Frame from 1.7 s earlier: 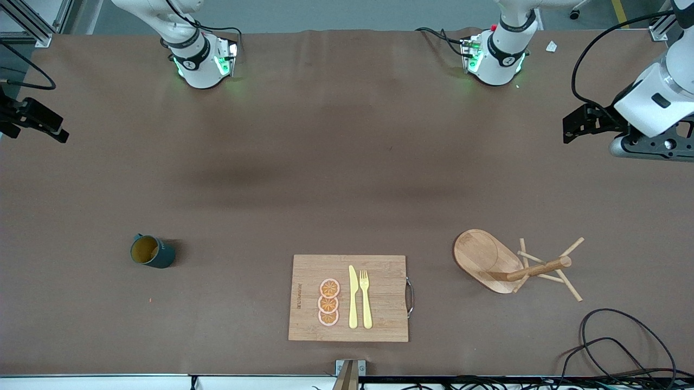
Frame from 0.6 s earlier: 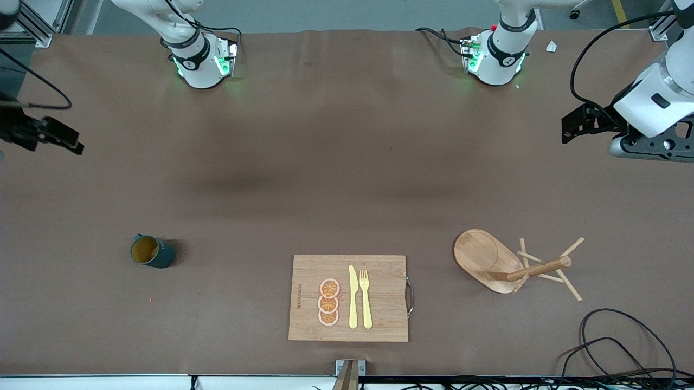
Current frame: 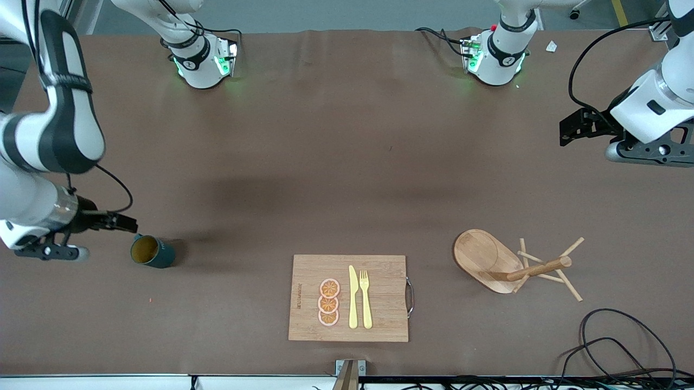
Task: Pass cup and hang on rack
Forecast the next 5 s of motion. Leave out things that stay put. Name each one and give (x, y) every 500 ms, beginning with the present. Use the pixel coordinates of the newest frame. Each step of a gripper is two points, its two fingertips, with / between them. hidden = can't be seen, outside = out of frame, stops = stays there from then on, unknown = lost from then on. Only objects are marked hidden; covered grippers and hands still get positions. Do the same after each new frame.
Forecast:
dark teal mug: (153, 251) (153, 251) (154, 251) (178, 248) (201, 244) (306, 214) (373, 193) (382, 191) stops
robot's left gripper: (563, 143)/(609, 146) (562, 143)/(608, 147) (560, 142)/(605, 147) (560, 142)/(605, 147) (560, 143)/(606, 147) (560, 143)/(605, 147) (560, 143)/(605, 147) (560, 143)/(605, 147) (560, 143)/(605, 147) (558, 143)/(604, 147) (532, 144)/(578, 145)
robot's right gripper: (99, 227)/(133, 229) (130, 252)/(161, 254) (150, 253)/(170, 255) (159, 255)/(161, 255) (197, 244)/(199, 244) (324, 199)/(325, 199) (389, 185)/(390, 185) (393, 186)/(395, 186) (386, 187)/(403, 187) (361, 202)/(394, 206) (215, 258)/(251, 268)

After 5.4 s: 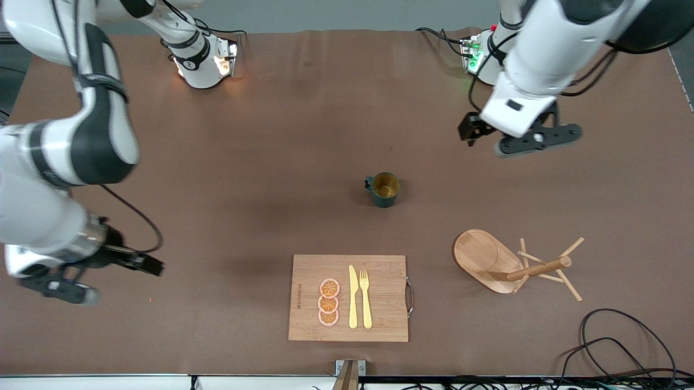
dark teal mug: (383, 190) (383, 190) (383, 190) (383, 190) (383, 190) (383, 190) (383, 190) (384, 190) (384, 191) (387, 188) (396, 182)
robot's left gripper: (470, 142)/(513, 134) (398, 136)/(432, 115) (358, 150)/(384, 127) (341, 170)/(363, 148) (342, 176)/(361, 156) (357, 181)/(374, 162) (364, 188)/(379, 170) (368, 188)/(377, 177) (372, 188)/(375, 183) (367, 184)/(371, 179) (379, 175)/(383, 168)
robot's right gripper: (119, 260)/(155, 271) (27, 209)/(68, 217) (16, 157)/(59, 165) (19, 146)/(63, 150) stops

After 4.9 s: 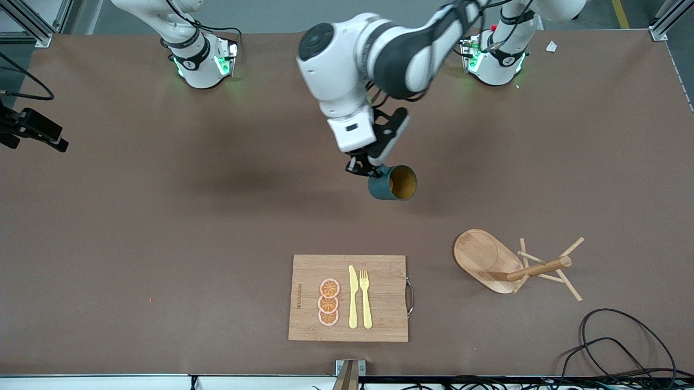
dark teal mug: (391, 182) (418, 181) (445, 186) (486, 207) (500, 236) (503, 248) (507, 258) (515, 262) (518, 264) (521, 265) (524, 266)
robot's left gripper: (374, 176)/(379, 169) (407, 173)/(411, 166) (445, 178)/(448, 170) (501, 203)/(501, 193) (514, 237)/(513, 227) (514, 253)/(512, 244) (520, 260)/(519, 252) (527, 262)/(526, 254) (530, 263)/(529, 255) (531, 263)/(530, 255) (537, 265)/(535, 256)

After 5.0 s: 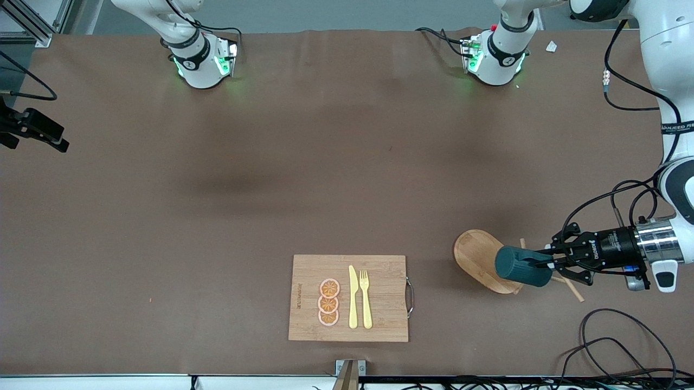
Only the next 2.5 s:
robot's left gripper: (536, 265)/(535, 256) (542, 274)/(537, 249) (538, 273)/(535, 237) (496, 222)/(521, 197) (533, 180)/(576, 171) (593, 136)/(641, 134)

